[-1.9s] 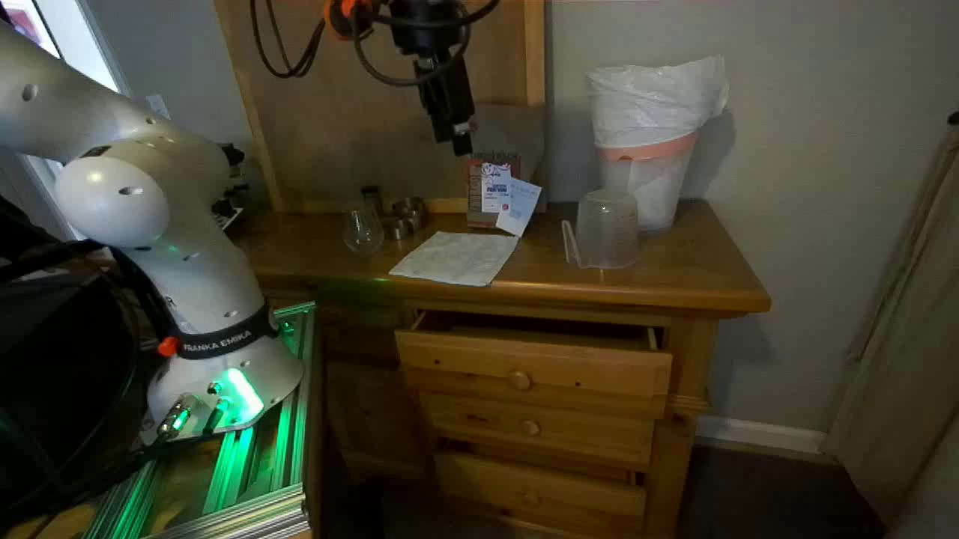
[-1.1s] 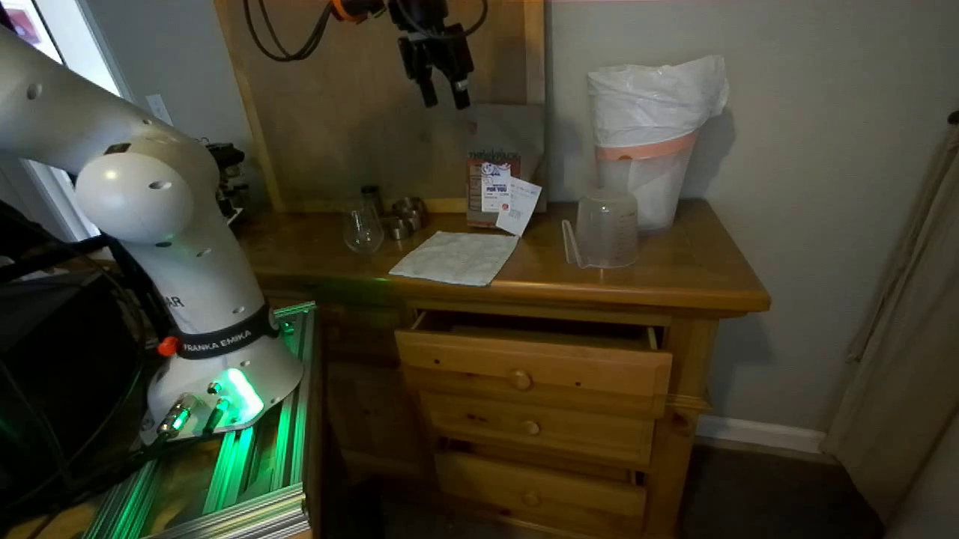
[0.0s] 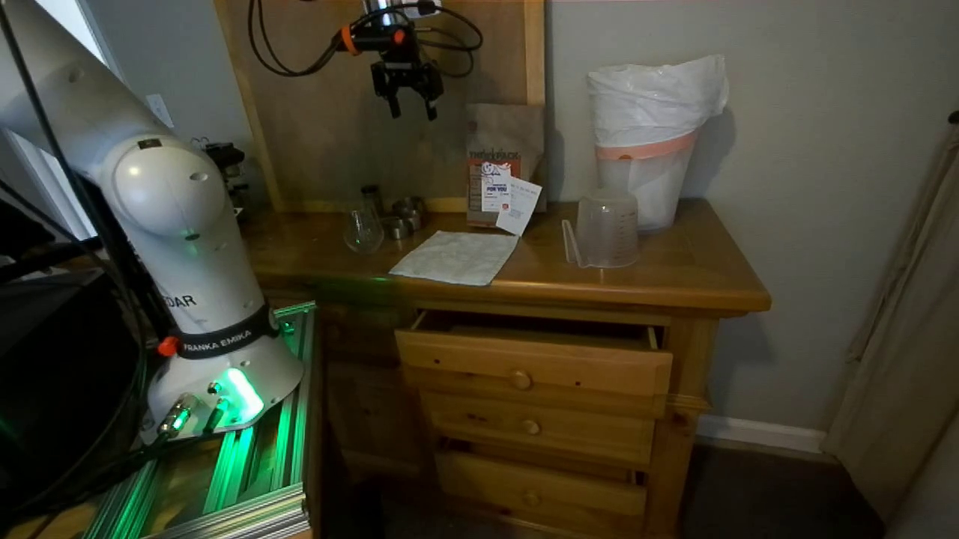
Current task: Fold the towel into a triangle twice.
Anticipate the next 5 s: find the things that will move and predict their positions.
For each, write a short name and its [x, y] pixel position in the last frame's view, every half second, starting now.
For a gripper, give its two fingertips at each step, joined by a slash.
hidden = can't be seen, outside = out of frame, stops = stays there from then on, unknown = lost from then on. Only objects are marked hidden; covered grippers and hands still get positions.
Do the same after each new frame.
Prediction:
gripper: [433, 120]/[400, 118] [400, 145]/[373, 144] [410, 166]/[385, 166] [414, 173]/[389, 173] [427, 200]/[402, 198] [440, 219]/[417, 217] [442, 229]/[425, 226] [446, 232]/[430, 229] [445, 233]/[440, 232] stops

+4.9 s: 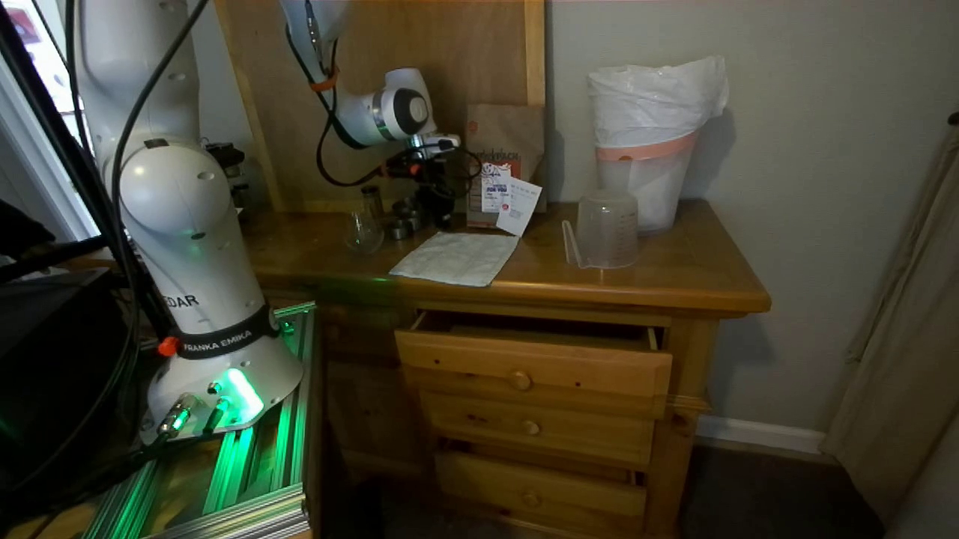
gripper: [447, 228]/[442, 227] [449, 230]/[433, 227] [444, 234]/[438, 233] [443, 234]/[442, 234] [458, 221]/[457, 221] [466, 219]/[465, 219] [464, 225]/[463, 225] [475, 245]/[474, 245] [477, 262]/[476, 262] [473, 265]/[473, 265] [469, 256]/[468, 256]

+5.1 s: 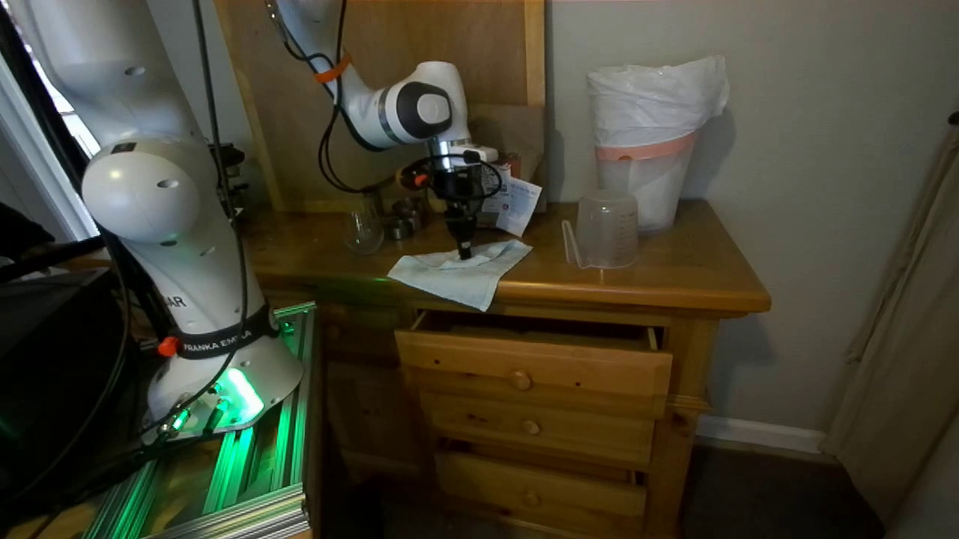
pale blue towel: [462, 273] [462, 268] [455, 256] stops
gripper: [467, 258]/[467, 258] [467, 258]/[466, 258] [459, 249]/[458, 249] [457, 247]/[456, 246] [462, 243]/[461, 243] [466, 235]/[465, 235] [464, 235]/[463, 234] [462, 236]/[461, 235] [460, 245]/[459, 244] [467, 253]/[467, 252] [473, 261]/[473, 260]

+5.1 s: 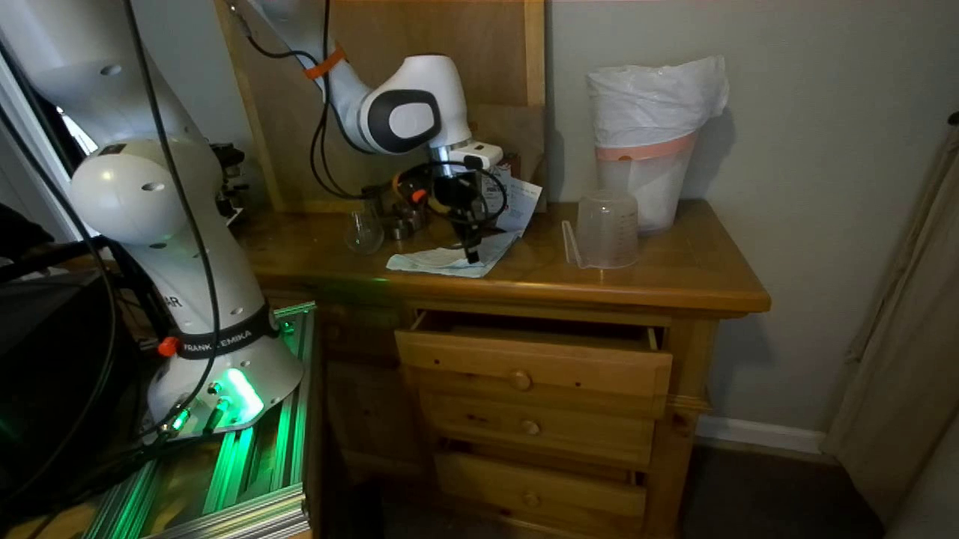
gripper: [475, 261]/[474, 260] [481, 262]/[472, 255] [490, 256]/[474, 244] [485, 263]/[471, 248] [483, 241]/[468, 228] [496, 219]/[477, 208] [509, 226]/[489, 215] [517, 234]/[499, 223] [521, 235]/[504, 226] [518, 234]/[513, 231] [519, 230]/[518, 230]

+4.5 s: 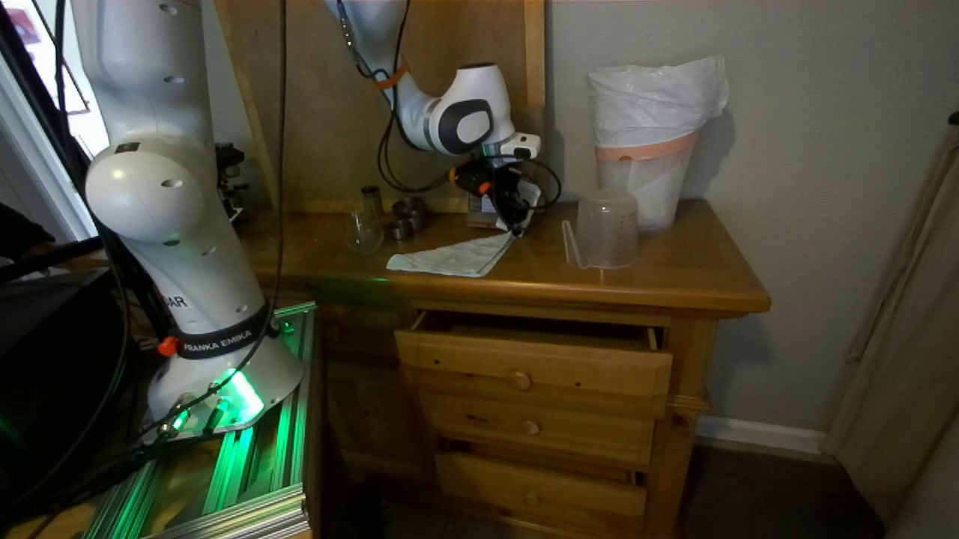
pale blue towel: [457, 258] [458, 256] [458, 254] [457, 253] [451, 255] [445, 256] [439, 258] [433, 260] stops
gripper: [518, 234]/[513, 231] [519, 230]/[518, 229] [510, 216]/[509, 216] [485, 211]/[484, 210] [455, 217]/[454, 217] [435, 224]/[434, 224] [423, 237]/[422, 236] [413, 246]/[412, 245] [410, 252]/[406, 250] [414, 253]/[398, 246] [422, 238]/[399, 229]

